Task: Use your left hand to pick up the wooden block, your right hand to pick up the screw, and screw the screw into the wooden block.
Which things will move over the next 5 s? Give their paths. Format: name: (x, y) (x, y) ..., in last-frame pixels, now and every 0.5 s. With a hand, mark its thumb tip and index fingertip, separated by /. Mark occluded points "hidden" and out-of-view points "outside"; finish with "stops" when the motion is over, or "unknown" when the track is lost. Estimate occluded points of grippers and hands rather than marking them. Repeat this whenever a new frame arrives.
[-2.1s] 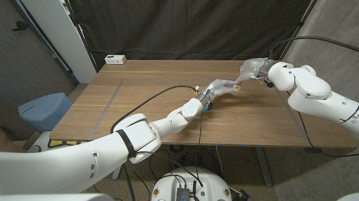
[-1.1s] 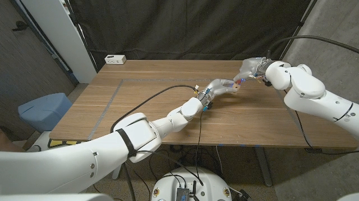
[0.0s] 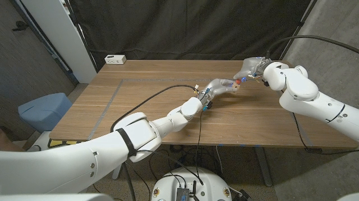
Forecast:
wooden block with holes: (236, 87) (236, 86) (236, 85) (235, 84) (234, 81) (233, 79) stops
red screw: (238, 82) (238, 81) (238, 81) (237, 79) (235, 77) (235, 75) stops
left hand: (234, 89)/(236, 83) (234, 89)/(236, 83) (234, 88)/(236, 82) (234, 87)/(235, 81) (233, 85)/(234, 79) (233, 83)/(233, 77) stops
right hand: (234, 78)/(243, 80) (235, 75)/(244, 78) (235, 73)/(245, 76) (236, 70)/(246, 73) (238, 67)/(246, 70) (240, 66)/(246, 69) (243, 65)/(247, 68) (244, 67)/(246, 66) (244, 68)/(247, 65) (242, 68)/(246, 65) (239, 69)/(244, 66)

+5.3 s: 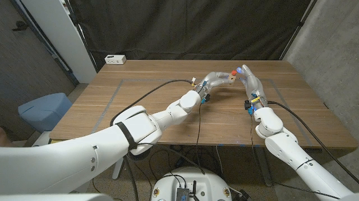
right hand: (237, 69)/(243, 66) (237, 70)/(243, 66) (236, 70)/(243, 67) (236, 71)/(243, 68) (236, 72)/(244, 68) (236, 73)/(245, 69) (235, 74)/(245, 70) (233, 75)/(244, 71) (232, 76)/(244, 71) (236, 76)/(247, 71) (241, 75)/(251, 70)

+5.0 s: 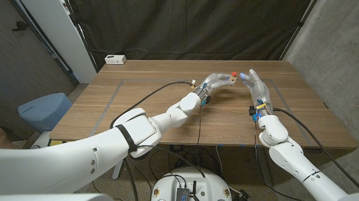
right hand: (241, 75)/(251, 70) (241, 72)/(250, 69) (238, 71)/(247, 68) (236, 71)/(245, 68) (236, 72)/(245, 68) (236, 73)/(246, 69) (237, 73)/(247, 69) (237, 74)/(248, 70) (237, 75)/(248, 70) (236, 75)/(248, 71) (233, 77)/(246, 71)

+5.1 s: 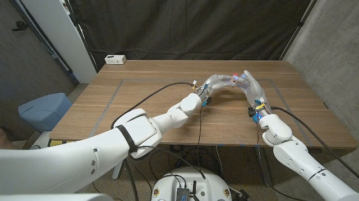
right hand: (233, 78)/(245, 71) (234, 77)/(246, 71) (238, 77)/(251, 71) (241, 77)/(254, 71) (242, 76)/(254, 70) (241, 75)/(252, 70) (239, 74)/(250, 70) (239, 73)/(249, 69) (239, 74)/(249, 70) (240, 75)/(251, 70) (240, 76)/(252, 71)

